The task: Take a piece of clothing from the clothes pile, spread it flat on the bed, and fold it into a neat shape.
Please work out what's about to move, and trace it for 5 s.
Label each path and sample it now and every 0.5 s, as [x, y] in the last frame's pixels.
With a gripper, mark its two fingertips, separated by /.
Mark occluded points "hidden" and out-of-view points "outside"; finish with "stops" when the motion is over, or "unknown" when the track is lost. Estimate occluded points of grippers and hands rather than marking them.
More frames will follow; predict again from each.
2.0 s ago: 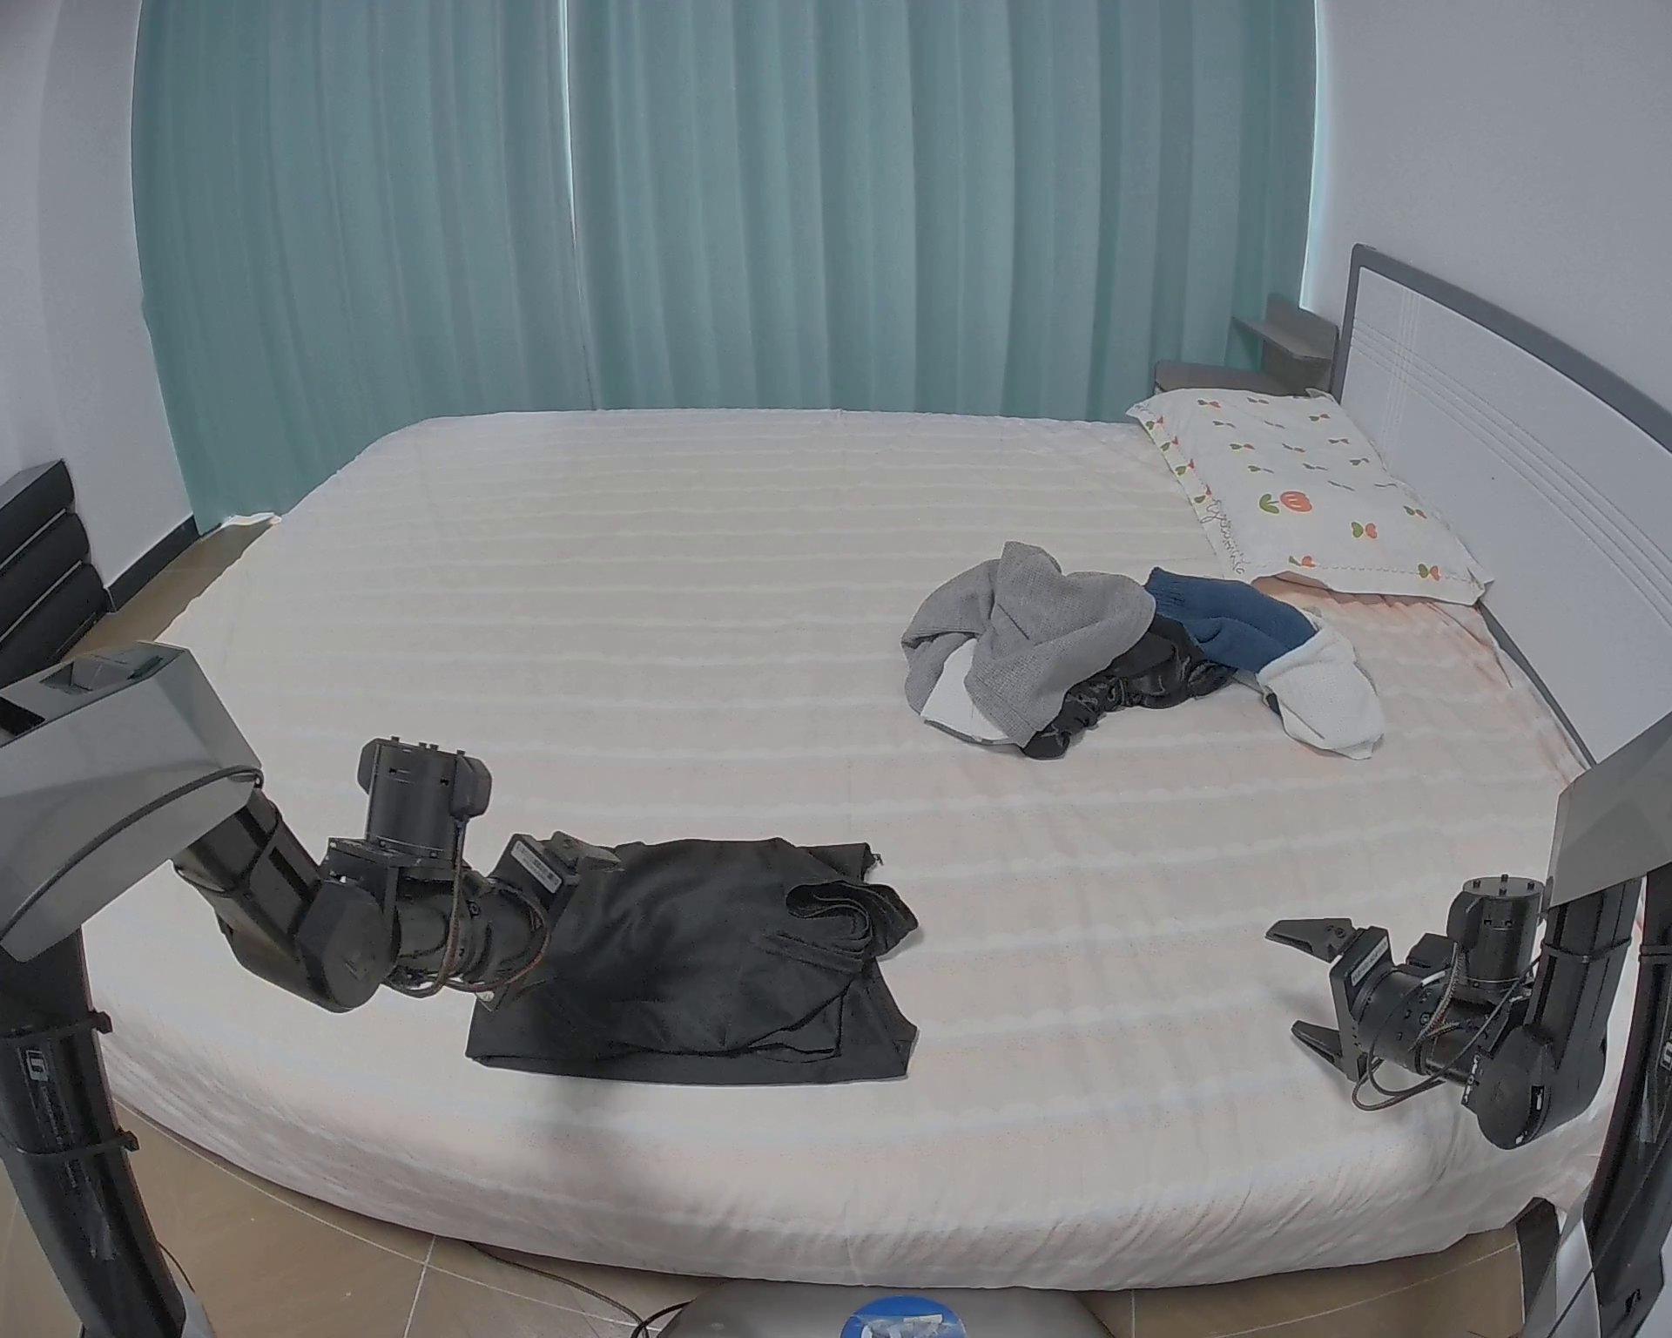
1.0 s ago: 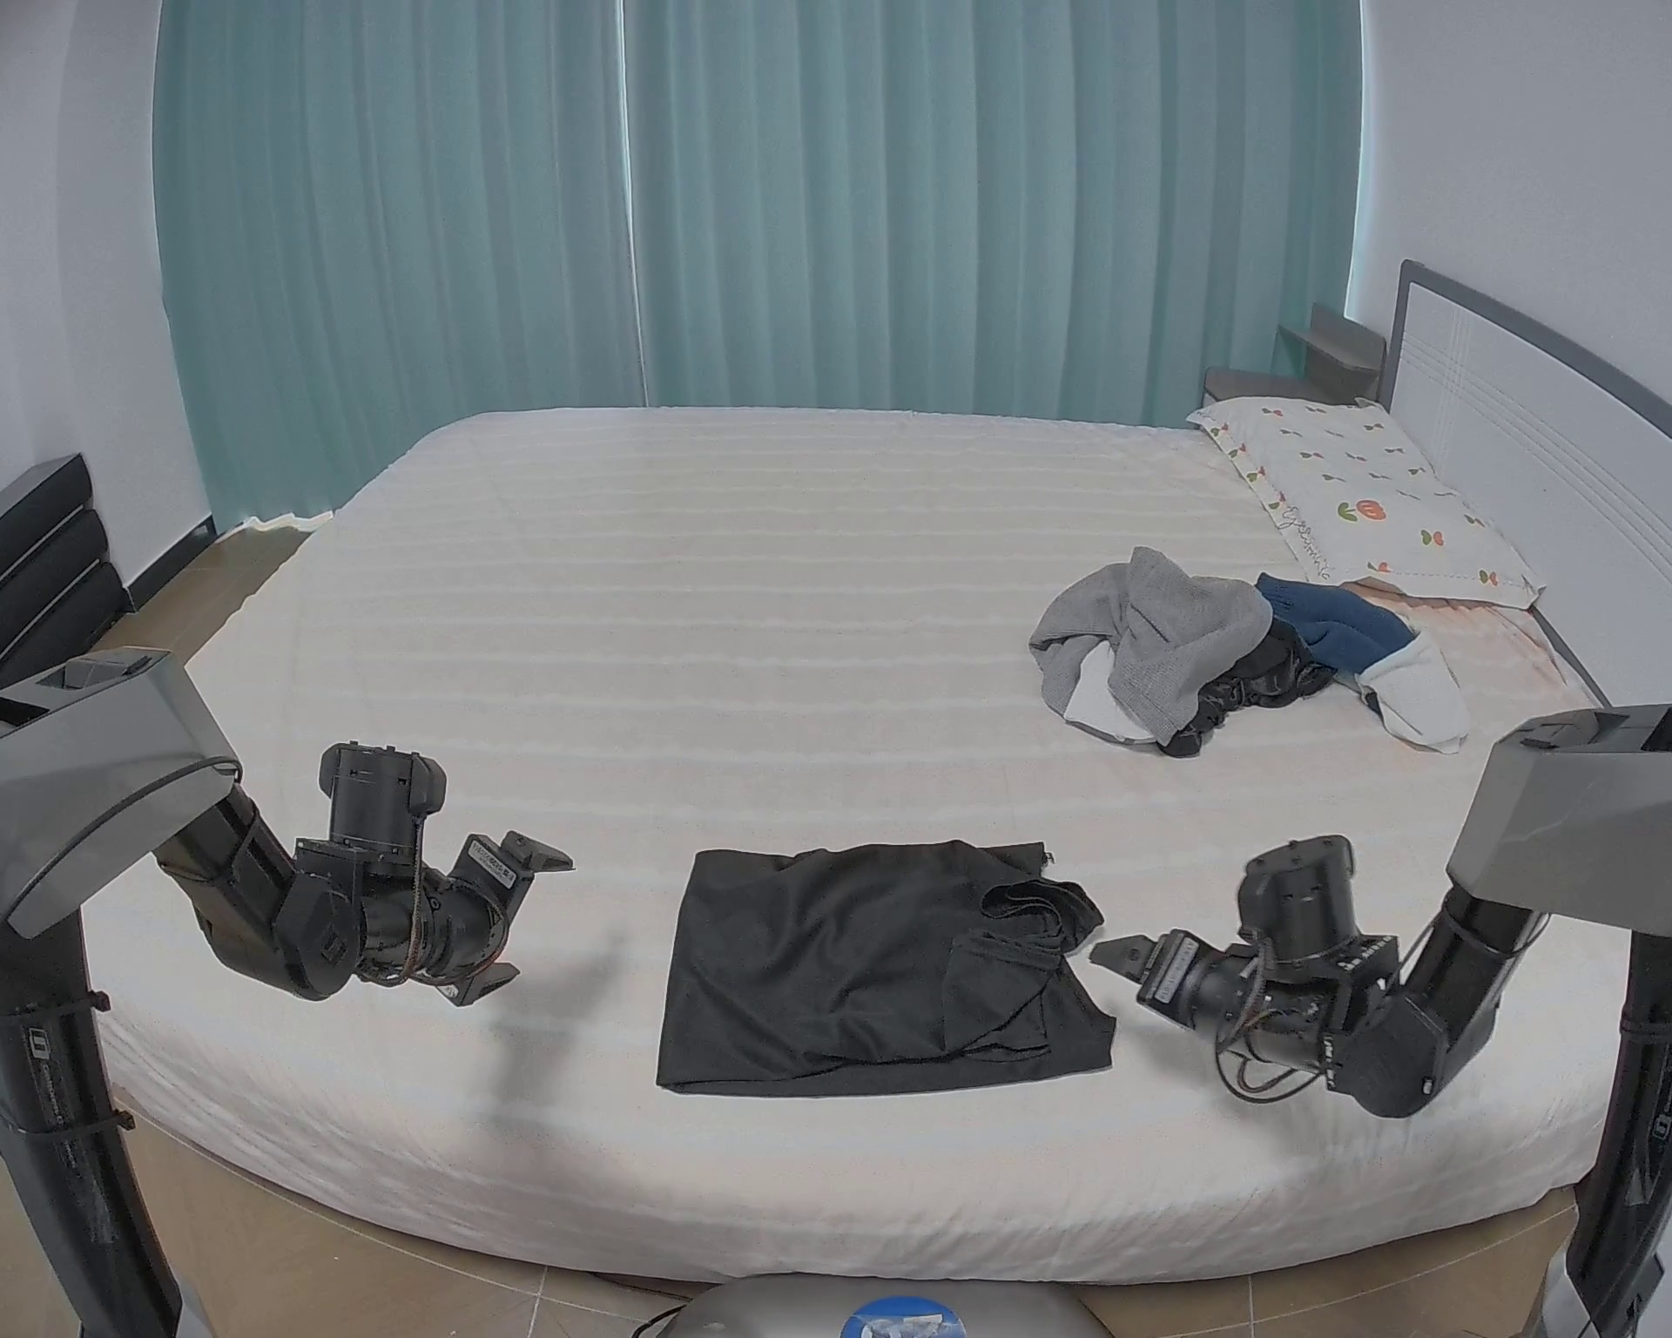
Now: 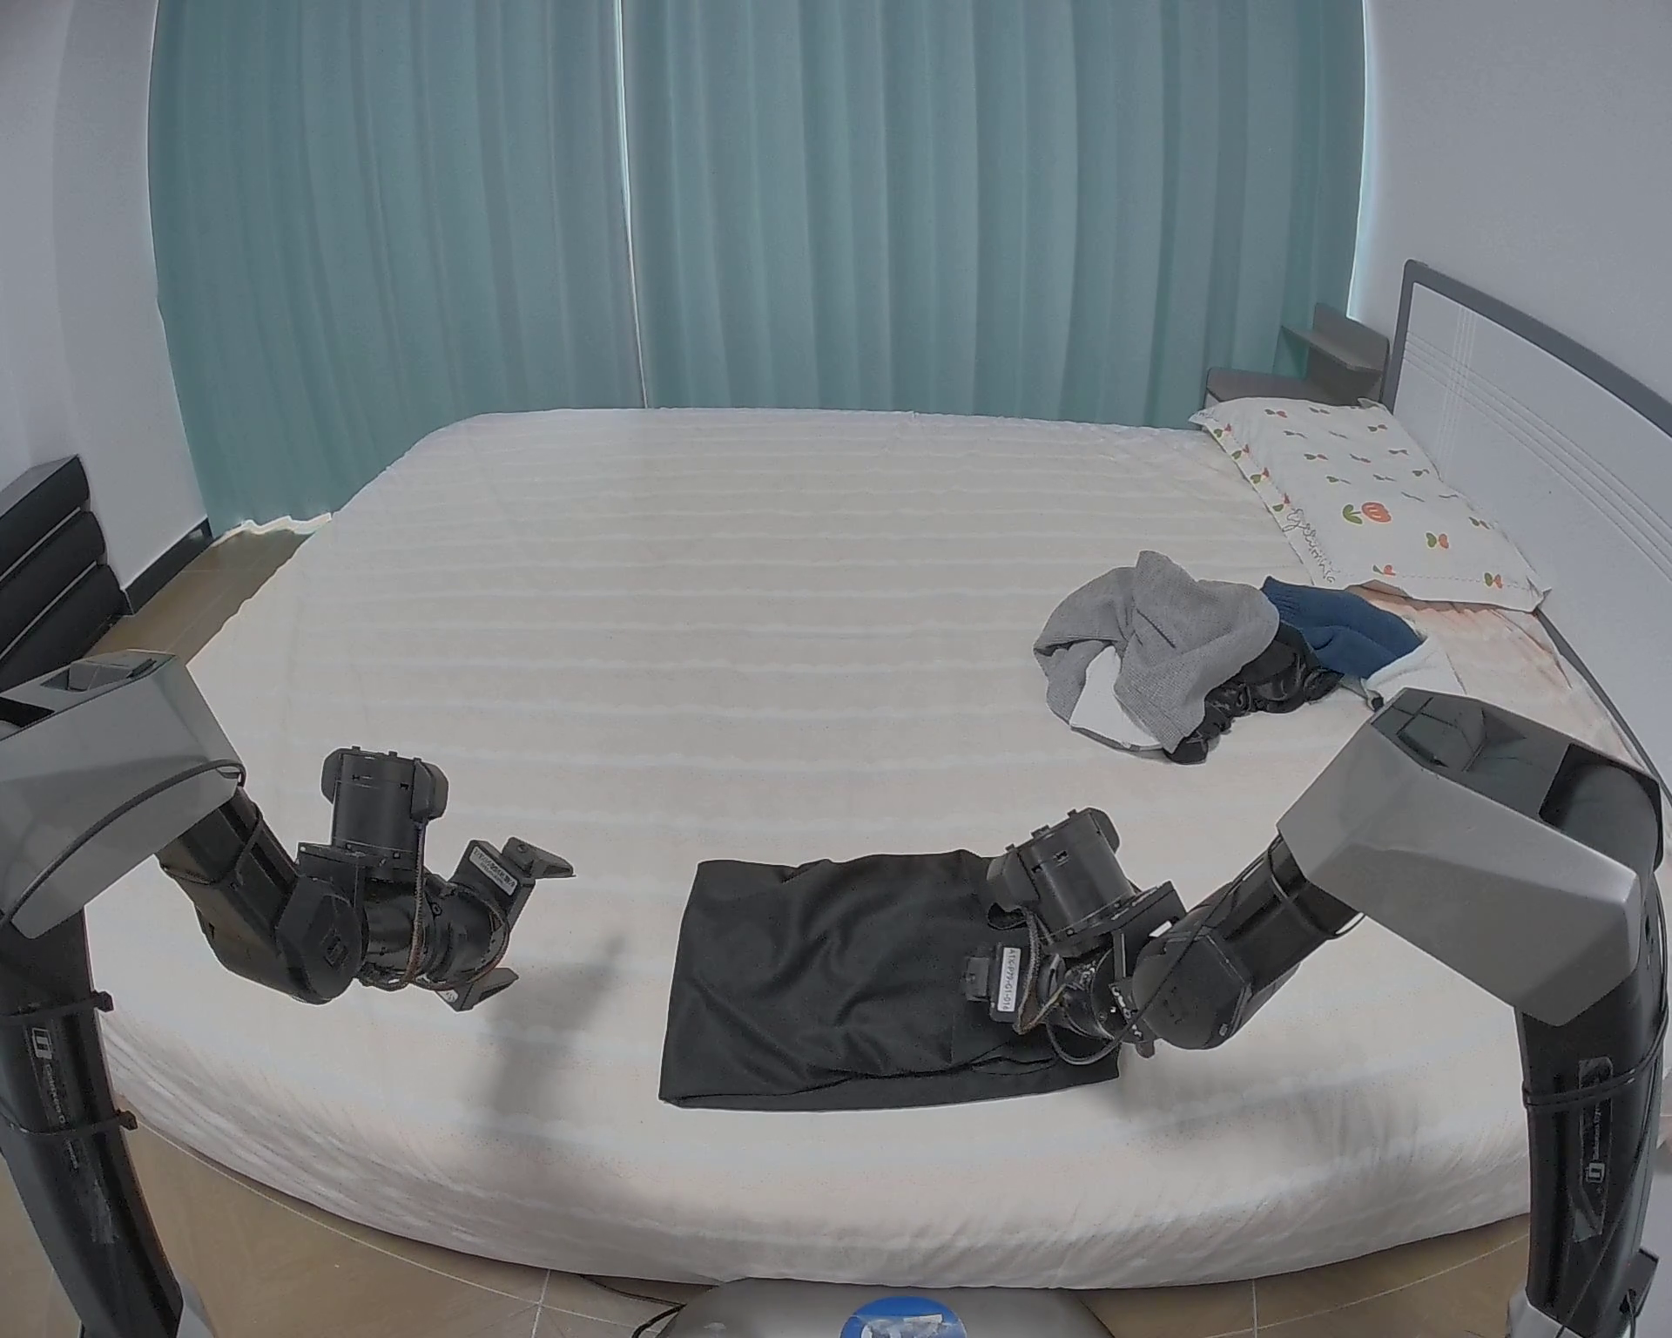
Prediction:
robot's right gripper: [985, 960]/[1107, 970] [1089, 1030]/[1208, 1035] [1090, 942]/[1190, 981] [997, 874]/[1087, 932] [928, 858]/[1018, 915] [1005, 780]/[1082, 845] [1026, 765]/[1096, 831] [1018, 792]/[1085, 851] [1078, 813]/[1082, 817] [1084, 809]/[1100, 824] [1081, 834]/[1148, 900]

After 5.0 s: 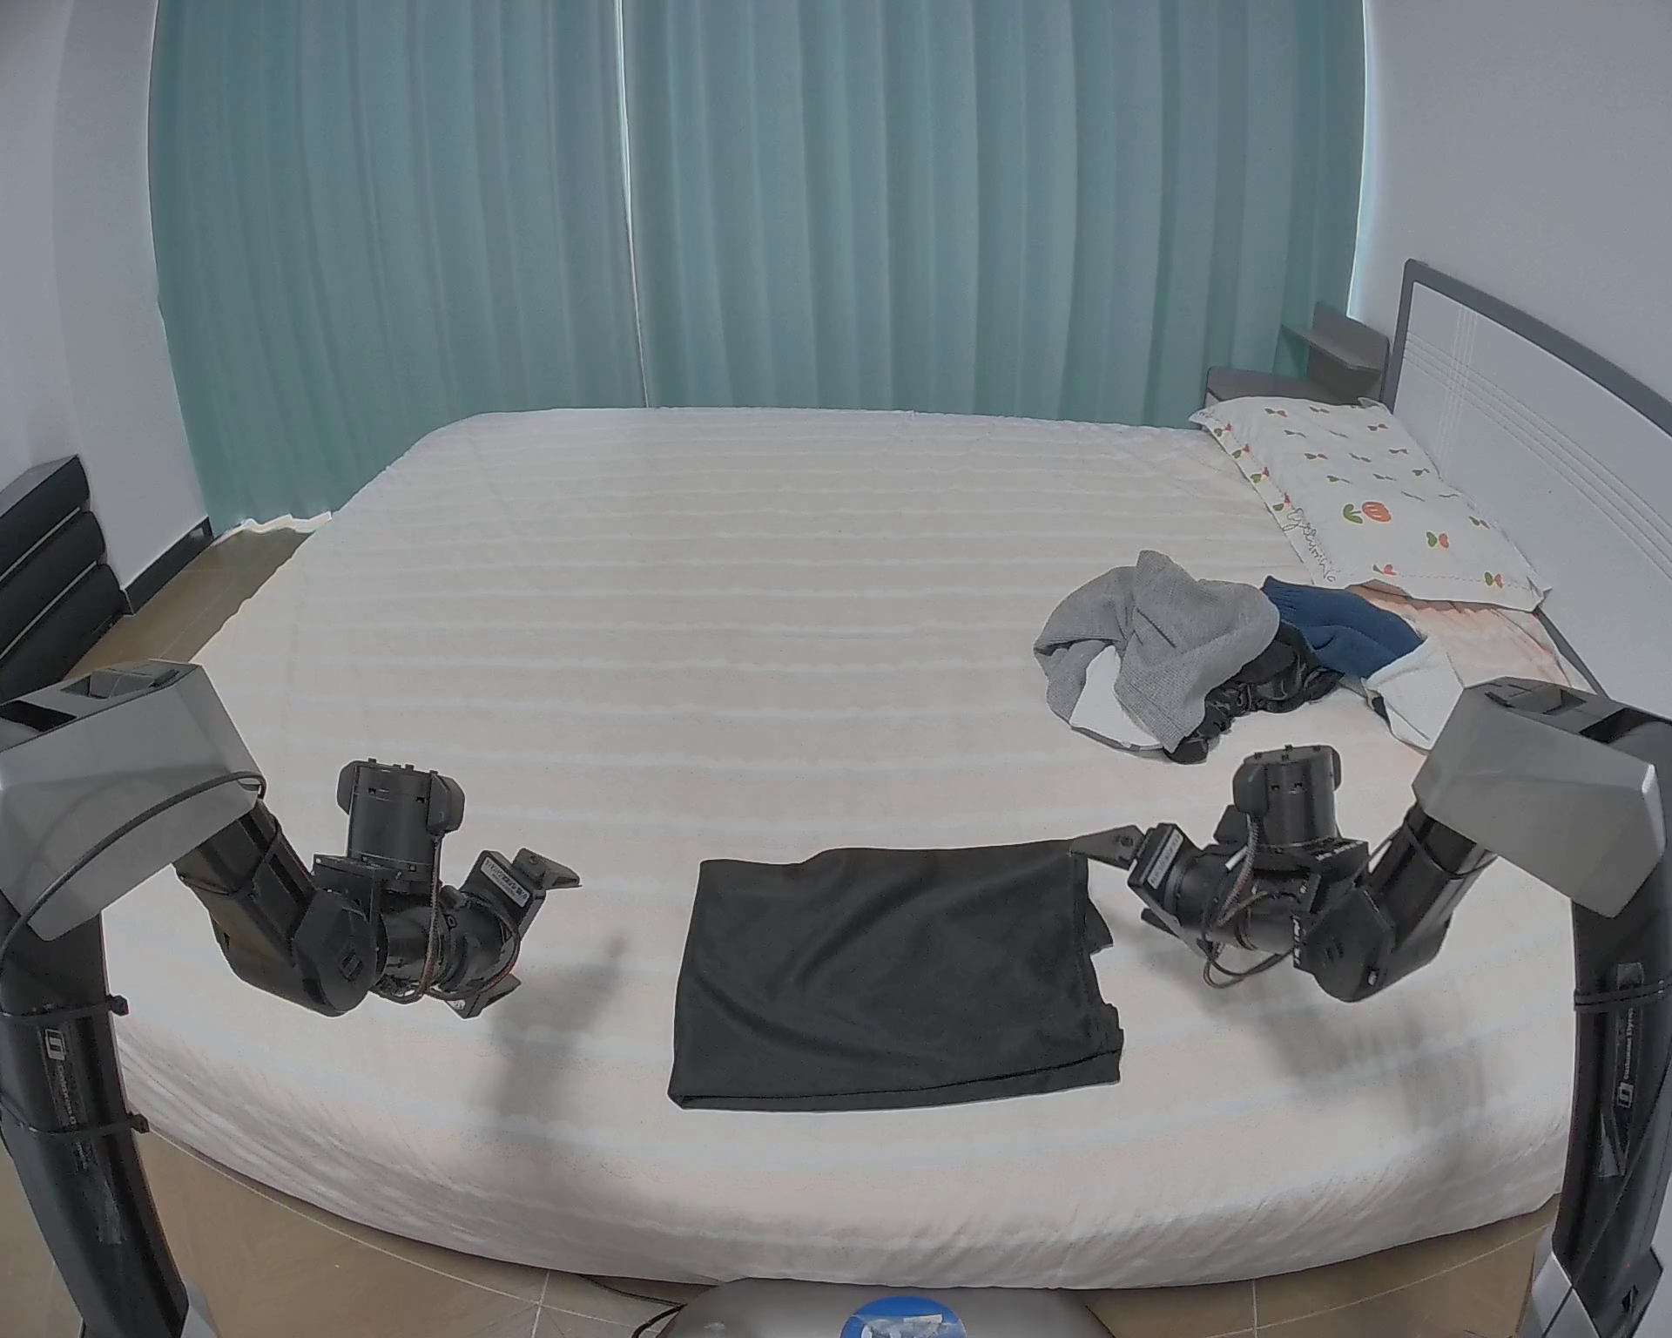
robot's right gripper: [1081, 834]/[1148, 900] [1099, 951]/[1164, 1002] [1054, 954]/[1123, 1002] [1094, 997]/[1098, 1000] [1144, 1015]/[1148, 1017] [1117, 996]/[1161, 1019] [1060, 821]/[1124, 873] [1045, 811]/[1106, 862] [1085, 831]/[1089, 834] [1099, 826]/[1102, 829] [1101, 833]/[1104, 836]

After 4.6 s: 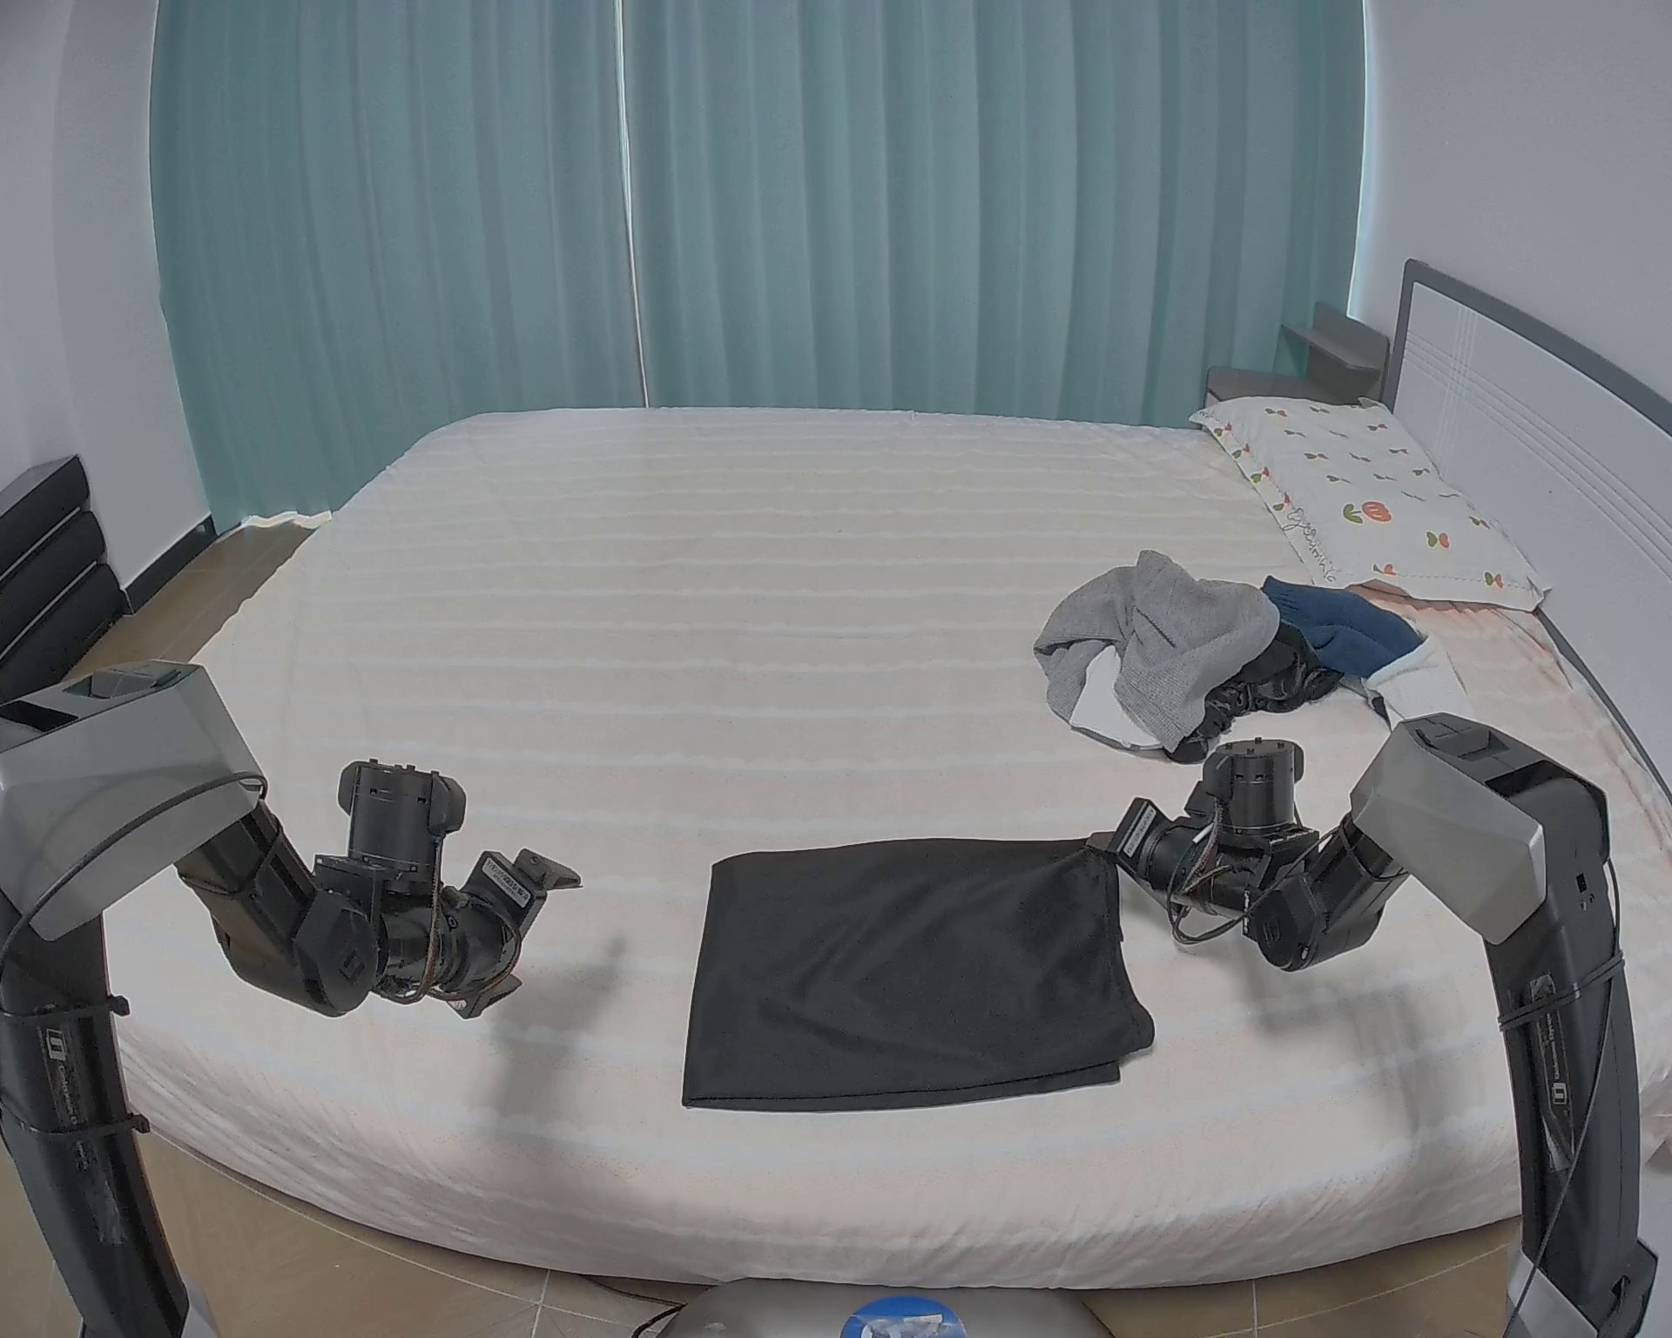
black folded trousers: [914, 975] [914, 975] [914, 975] [914, 975] [914, 975] [912, 975] [906, 976] [900, 977] [866, 982] [820, 990] [820, 993]
robot's left gripper: [517, 980]/[575, 884] [517, 980]/[575, 884] [517, 980]/[575, 884] [518, 978]/[575, 882] [518, 977]/[575, 881] [518, 977]/[576, 881] [518, 976]/[575, 880] [518, 976]/[575, 880] [539, 990]/[601, 895] [561, 994]/[642, 917] [585, 966]/[673, 923]
robot's right gripper: [1099, 829]/[1103, 832] [1101, 834]/[1104, 837] [1077, 808]/[1130, 858] [1100, 811]/[1165, 873] [1110, 961]/[1183, 1013] [1142, 1025]/[1146, 1028] [1142, 1039]/[1154, 1046] [1158, 944]/[1220, 1010] [1180, 915]/[1236, 985] [1173, 921]/[1229, 989] [1169, 932]/[1226, 998]

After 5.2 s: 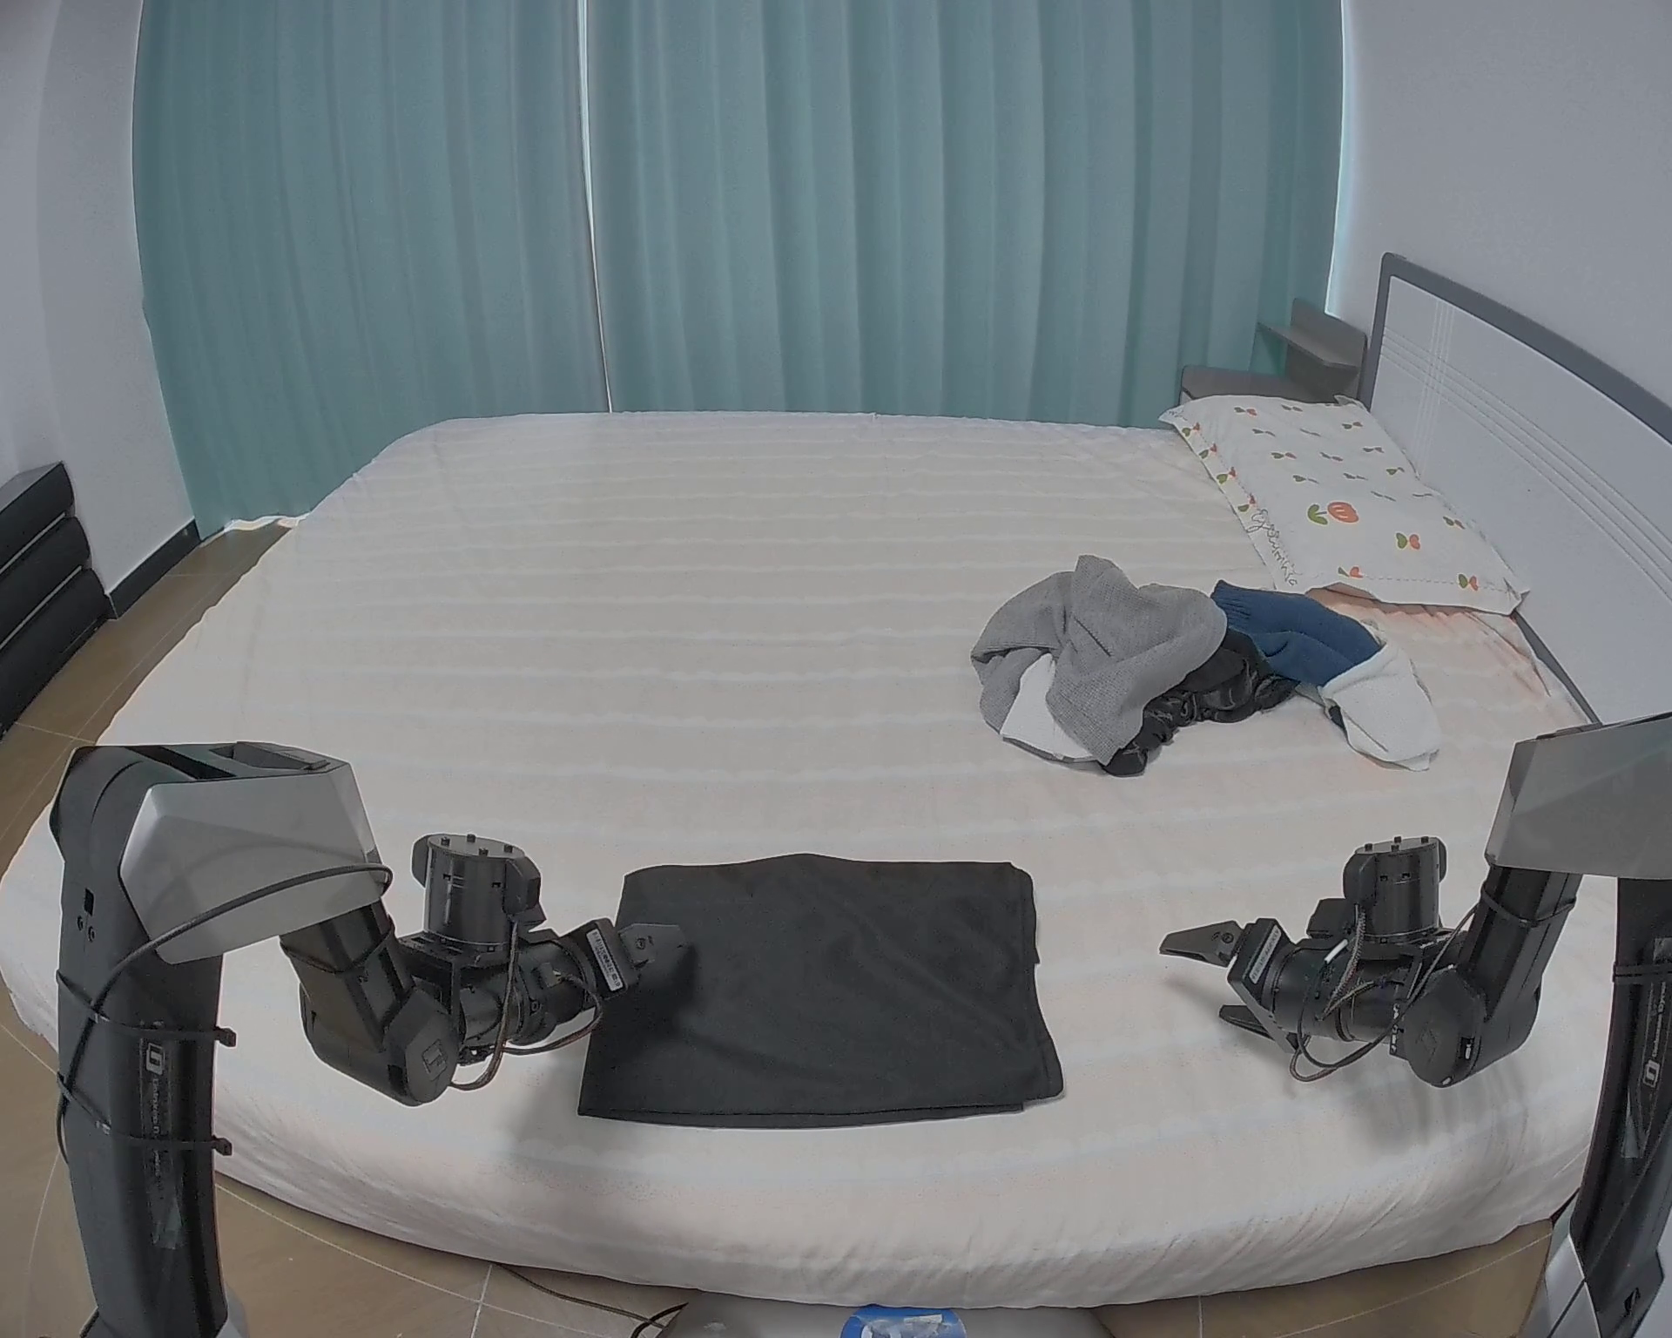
robot's left gripper: [590, 980]/[677, 938] [618, 974]/[649, 958] [624, 977]/[630, 973] [623, 974]/[629, 970] [611, 970]/[617, 966] [609, 970]/[615, 967] [607, 970]/[613, 967] [609, 975]/[615, 971] [609, 987]/[615, 983] [570, 1013]/[656, 956] [525, 963]/[611, 901]

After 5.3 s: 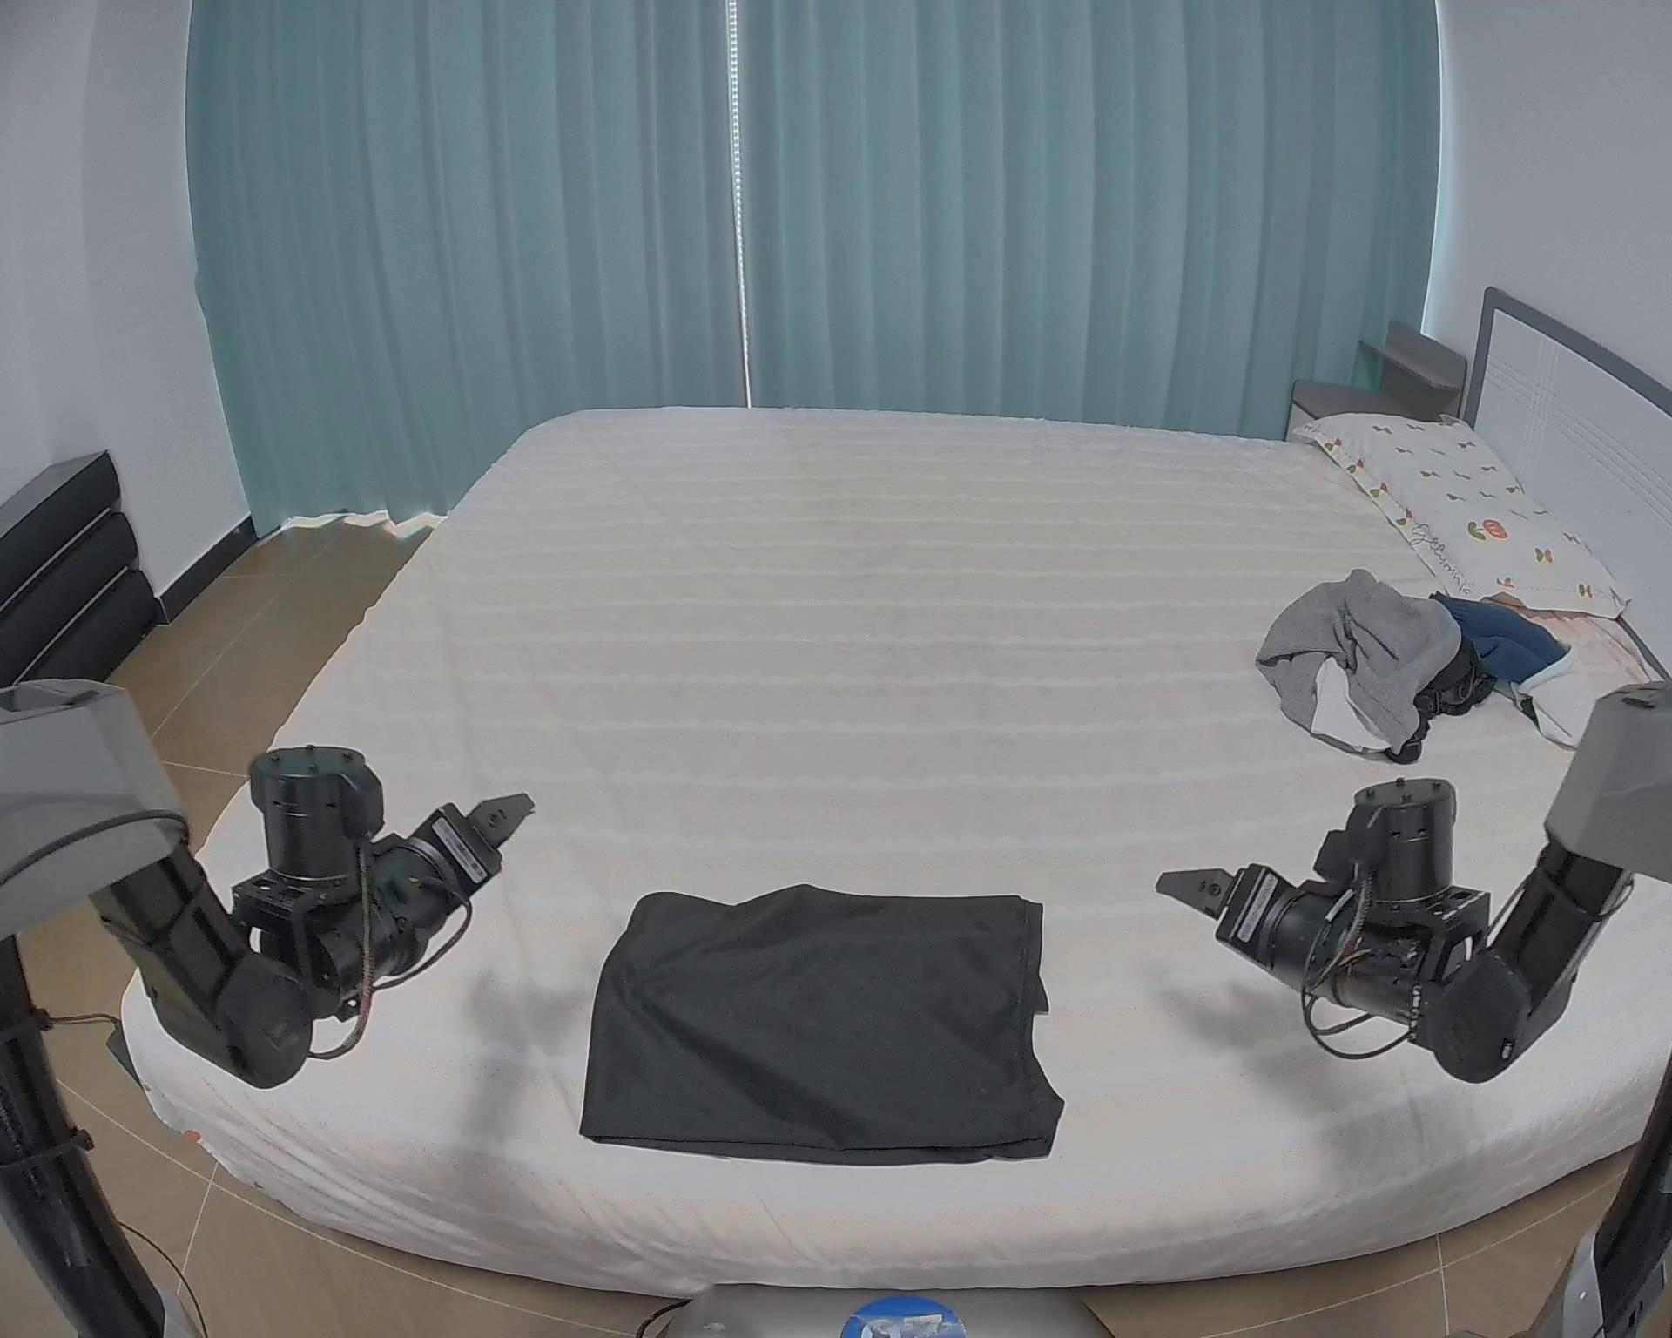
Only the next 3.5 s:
robot's left gripper: [444, 881]/[525, 807] [264, 752]/[348, 663] [60, 767]/[151, 708] outside/[21, 986] outside/[10, 1055] outside/[44, 1058] [63, 1096]/[173, 1157] [77, 1113]/[193, 1174]
robot's right gripper: [1170, 867]/[1250, 923] [1359, 748]/[1444, 776] [1555, 905]/[1627, 881] outside [1642, 1137]/outside [1659, 1044]/outside [1576, 1119]/[1664, 1063] [1569, 1126]/[1659, 1064]

